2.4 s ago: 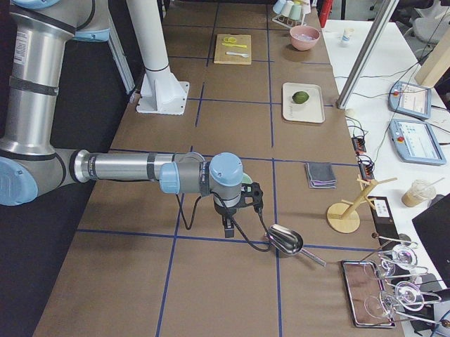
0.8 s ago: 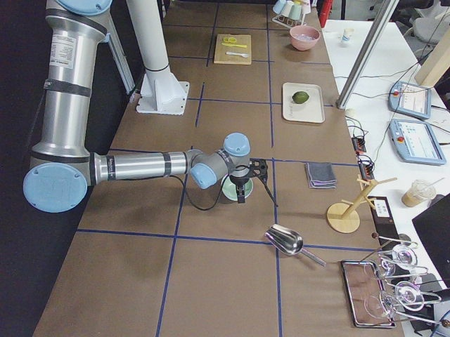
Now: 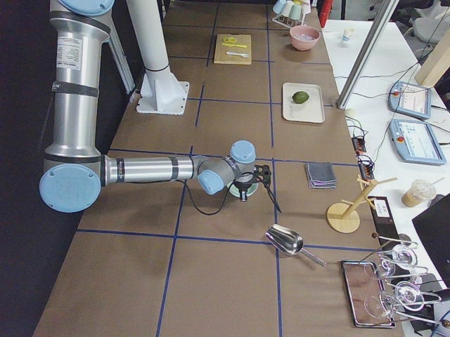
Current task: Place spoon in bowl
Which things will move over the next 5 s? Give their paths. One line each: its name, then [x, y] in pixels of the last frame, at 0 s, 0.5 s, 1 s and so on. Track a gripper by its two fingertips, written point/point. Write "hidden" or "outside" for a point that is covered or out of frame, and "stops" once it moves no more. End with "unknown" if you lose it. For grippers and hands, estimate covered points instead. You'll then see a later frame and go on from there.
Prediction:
light green bowl: [243, 185] [250, 166] [252, 138] [250, 103] [248, 98] [245, 96] stops
left gripper: [243, 201]/[243, 198] [248, 182]/[248, 180] [249, 152]/[249, 149] [248, 113]/[249, 111] [245, 107]/[246, 104] [242, 104]/[243, 101] [241, 103]/[242, 101] [256, 128]/[259, 125] [272, 152]/[276, 148] [276, 182]/[280, 178] [249, 227]/[250, 222]

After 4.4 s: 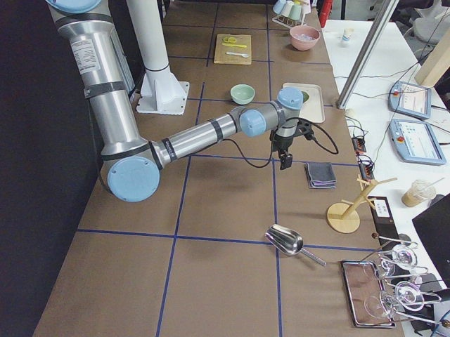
left gripper: [283, 169]/[288, 166] [257, 215]/[259, 210] [231, 258]/[230, 253] [230, 255]/[230, 249] [230, 251]/[229, 245] stops
right gripper: outside outside outside outside outside [241, 45]/[242, 42] [238, 49]/[239, 46] [235, 54]/[236, 50] stops

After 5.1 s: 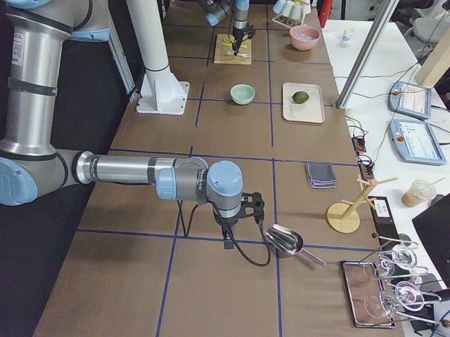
white spoon: [238, 54] [243, 57] [242, 67] [240, 78] [238, 89] [238, 90] stops
right gripper: [235, 55]/[236, 53] [240, 58]/[240, 56] [239, 68]/[239, 66] [237, 79]/[237, 77] [236, 90]/[236, 88] [236, 89]/[236, 86] [236, 87]/[237, 84] [240, 80]/[241, 76] [253, 53]/[254, 50] [257, 23]/[258, 20] outside

